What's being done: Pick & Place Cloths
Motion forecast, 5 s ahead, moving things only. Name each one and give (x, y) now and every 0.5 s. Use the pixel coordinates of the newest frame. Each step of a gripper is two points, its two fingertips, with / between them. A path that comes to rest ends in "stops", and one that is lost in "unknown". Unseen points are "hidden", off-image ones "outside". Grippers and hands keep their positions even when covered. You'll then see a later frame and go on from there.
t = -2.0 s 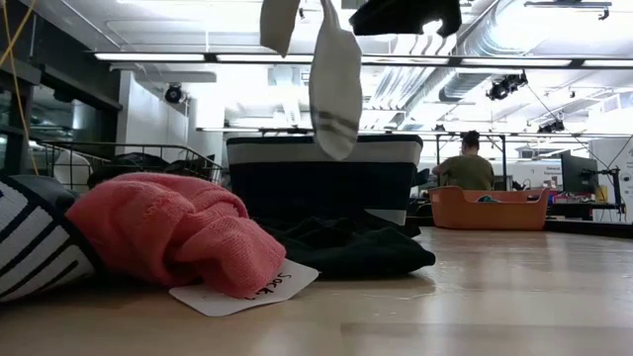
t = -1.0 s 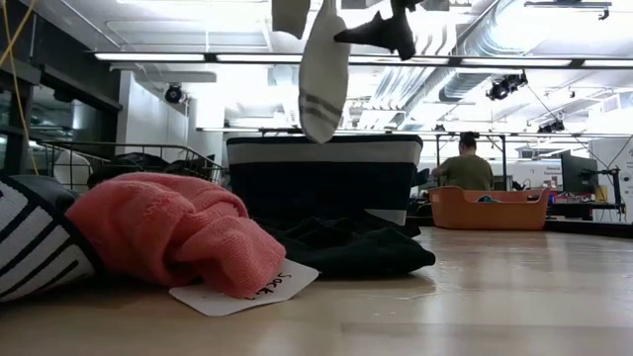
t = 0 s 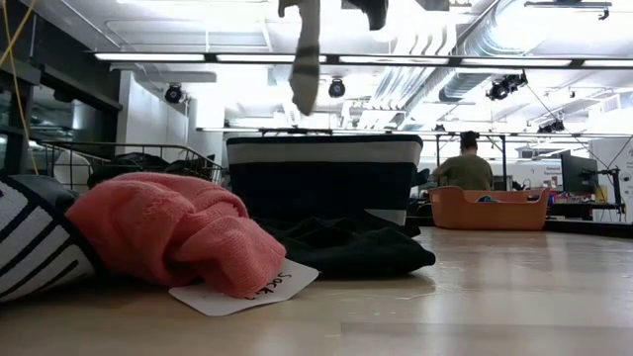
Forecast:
white sock with grey stripes: (306, 42) (322, 46) (338, 51) (345, 51) (351, 50) (388, 56) (431, 83) (433, 121) (447, 141) (466, 161) (482, 179)
robot's left gripper: outside outside outside outside outside outside outside (260, 6)/(270, 4) (255, 15)/(264, 12) (255, 23)/(264, 21) (256, 24)/(266, 21)
robot's right gripper: outside (346, 8)/outside outside outside (350, 2)/(350, 2) (391, 16)/(391, 15) (423, 37)/(423, 37) (428, 89)/(428, 89) (443, 106)/(443, 106) (464, 136)/(464, 135) (484, 161)/(484, 161)

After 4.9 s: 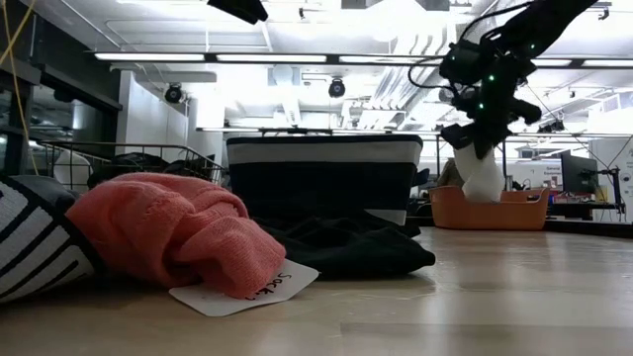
white sock with grey stripes: (481, 176) (489, 189) stops
robot's right gripper: (482, 155)/(482, 155) (488, 188)/(488, 188) (486, 200)/(490, 198) (469, 170)/(491, 167) (473, 154)/(488, 153) (491, 176)/(491, 176) (492, 192)/(492, 192) (492, 211)/(492, 211) (481, 196)/(481, 196) (481, 162)/(481, 162) (486, 164)/(486, 164)

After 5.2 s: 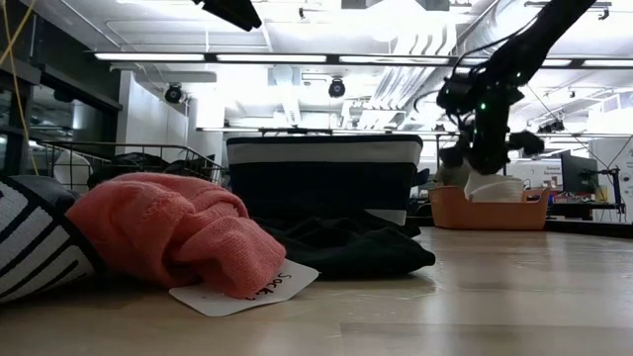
pale pink sock: hidden hidden hidden hidden hidden hidden hidden hidden hidden (170, 164) (238, 87)
robot's left gripper: (251, 31)/(259, 28) (249, 33)/(257, 30) (248, 34)/(256, 32) (207, 81)/(214, 83) (147, 150)/(164, 150) (87, 189)/(111, 194) (59, 208)/(92, 212) (88, 223)/(120, 218) (108, 222)/(118, 220) (154, 183)/(154, 183) (231, 51)/(231, 51)
robot's right gripper: (486, 180)/(486, 180) (483, 204)/(483, 204) (473, 170)/(473, 170) (451, 146)/(461, 145) (441, 135)/(458, 136) (440, 130)/(456, 131) (439, 128)/(455, 129) (438, 127)/(455, 128) (438, 127)/(455, 128) (431, 120)/(446, 122) (389, 63)/(399, 74)

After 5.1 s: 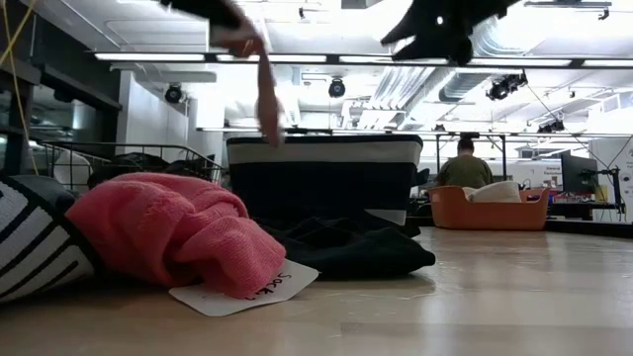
pale pink sock: (255, 67) (262, 38) (287, 40) (287, 42) (296, 36) (302, 35) (308, 35) (315, 38) (326, 54) (409, 83) (468, 133)
robot's left gripper: (238, 29)/(238, 29) outside outside outside outside outside outside outside outside outside outside
robot's right gripper: (382, 47)/(392, 61) (338, 2)/(346, 26) outside/(317, 19) outside/(314, 26) outside/(311, 29) outside/(302, 28) outside/(299, 13) (296, 8)/(296, 8) (302, 33)/(302, 34) (389, 78)/(389, 78) (460, 130)/(460, 130)

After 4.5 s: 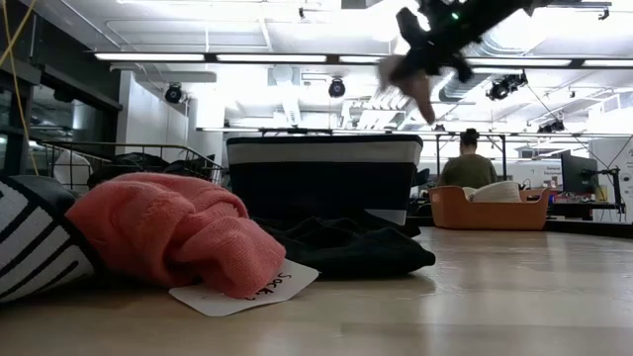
pale pink sock: (409, 83) (468, 133) (480, 163) (481, 182) (484, 188) (487, 191) (489, 191) (490, 188) (490, 185) (497, 189) (497, 189)
robot's left gripper: outside outside outside (244, 2)/outside stops
robot's right gripper: (389, 78)/(389, 78) (460, 130)/(460, 130) (470, 157)/(470, 157) (466, 188)/(466, 188) (480, 198)/(480, 198) (481, 210)/(482, 210) (476, 218)/(477, 218) (462, 197)/(482, 195) (453, 181)/(476, 182) (442, 166)/(463, 169) (476, 157)/(501, 157)

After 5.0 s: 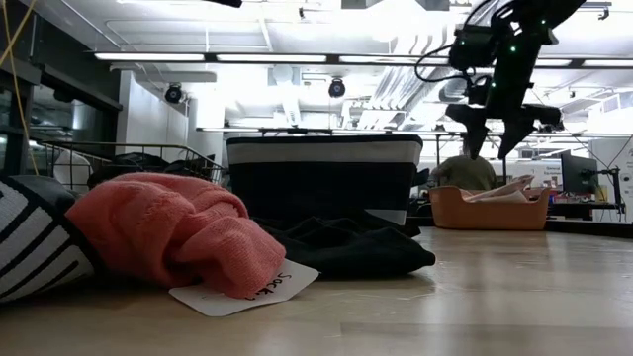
robot's left gripper: (242, 6)/outside (241, 8)/outside (241, 8)/outside (241, 8)/outside (235, 19)/(242, 7) (226, 30)/(233, 19) stops
robot's right gripper: (476, 157)/(501, 157) (485, 186)/(506, 184) (482, 201)/(501, 199) (472, 170)/(493, 170) (444, 137)/(461, 143) (433, 106)/(440, 116) (424, 105)/(420, 112) (360, 135)/(354, 133) (349, 167)/(342, 164) (388, 209)/(370, 206) (380, 241)/(360, 231)

